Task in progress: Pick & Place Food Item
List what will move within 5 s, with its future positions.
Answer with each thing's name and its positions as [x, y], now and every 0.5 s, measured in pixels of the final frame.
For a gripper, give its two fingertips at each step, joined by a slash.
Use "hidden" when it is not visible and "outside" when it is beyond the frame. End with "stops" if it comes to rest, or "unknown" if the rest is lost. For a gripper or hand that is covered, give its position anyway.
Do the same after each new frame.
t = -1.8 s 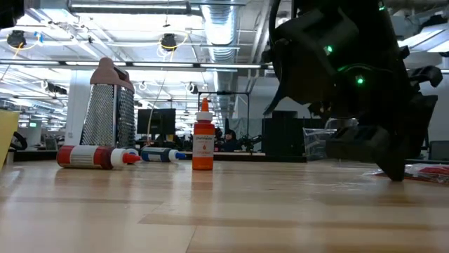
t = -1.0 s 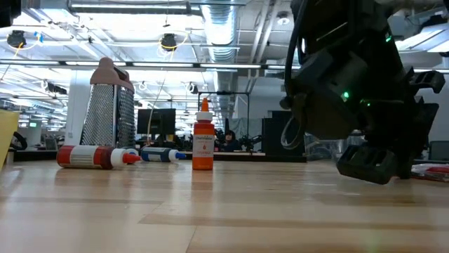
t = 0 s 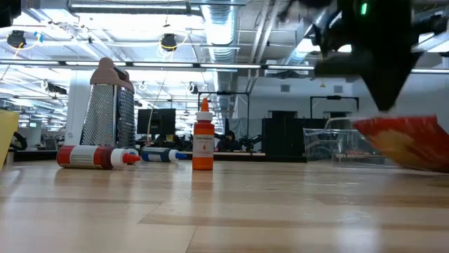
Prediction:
red snack packet: [410, 143] [334, 74] [239, 2] hidden hidden hidden hidden hidden hidden hidden hidden
robot's right gripper: [386, 111]/[386, 111] outside outside outside outside outside outside outside outside outside outside

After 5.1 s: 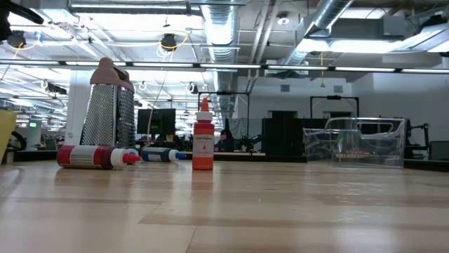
red food coloring bottle: [95, 157] [95, 157] [95, 157] [95, 157] [95, 157] [95, 157] [95, 157] [95, 157] [95, 157] [98, 142] [113, 63]
robot's left gripper: outside outside outside outside outside [56, 45]/[17, 27] [99, 102]/[81, 96] [95, 134]/[76, 132] [90, 153]/[73, 154] [85, 166]/[73, 167] [93, 128]/[86, 123]

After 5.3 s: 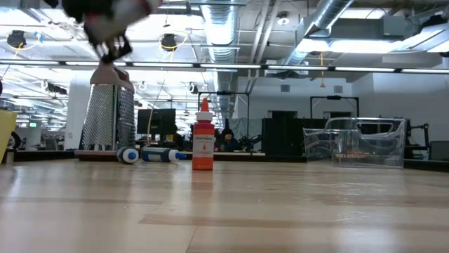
red food coloring bottle: [122, 15] hidden hidden hidden hidden hidden hidden hidden [289, 19] [325, 63] [346, 103]
robot's left gripper: [121, 30]/[113, 14] outside outside outside outside outside outside outside outside outside outside
robot's right gripper: outside outside outside outside outside outside outside outside outside [327, 52]/[336, 53] [340, 92]/[347, 92]

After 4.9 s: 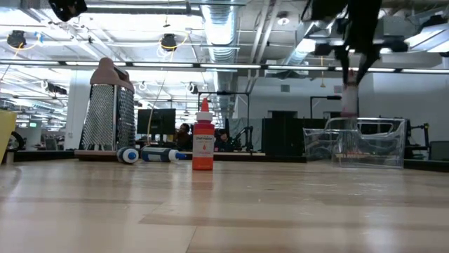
red food coloring bottle: [350, 98] [330, 124] [319, 141] [318, 145] stops
robot's left gripper: outside [122, 2]/outside [127, 3]/outside [129, 0]/outside [129, 0]/outside outside outside outside stops
robot's right gripper: [346, 83]/[354, 83] [326, 112]/[333, 112] [315, 126]/[321, 126] [314, 134]/[321, 134] [310, 135]/[326, 134] [295, 99]/[308, 103] [257, 55]/[265, 70] [206, 79]/[219, 94] [203, 111]/[217, 118] [200, 113]/[213, 121] [198, 111]/[210, 120]

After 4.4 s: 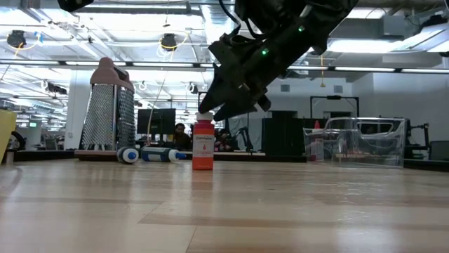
orange food coloring bottle: [203, 139] [203, 139] [203, 139] [203, 139] [206, 137] [221, 128] [235, 120] [258, 112] [314, 108] [338, 122] [333, 136]
robot's right gripper: [200, 113]/[214, 120] [199, 112]/[212, 120] [197, 111]/[210, 119] [198, 111]/[209, 119] [193, 118]/[204, 125] [193, 126]/[201, 131] [194, 117]/[202, 122] [247, 102]/[256, 102] [314, 90]/[323, 91] [332, 110]/[342, 112] [327, 129]/[336, 130]

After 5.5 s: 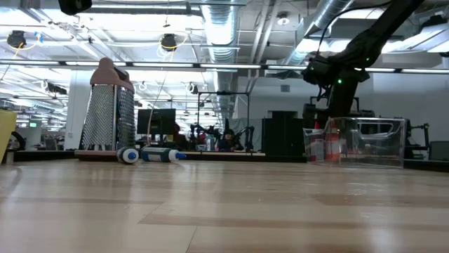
robot's left gripper: outside outside outside outside outside outside outside outside [169, 39]/[167, 28] [169, 97]/[160, 94] [166, 127]/[157, 126]
robot's right gripper: [326, 137]/[336, 138] [323, 135]/[336, 137] [325, 121]/[339, 123] [274, 81]/[284, 90] [225, 85]/[233, 94] [190, 124]/[199, 128] [179, 139]/[188, 143] [183, 60]/[188, 70] [220, 28]/[225, 40] [249, 9]/[256, 22] outside/[270, 5]

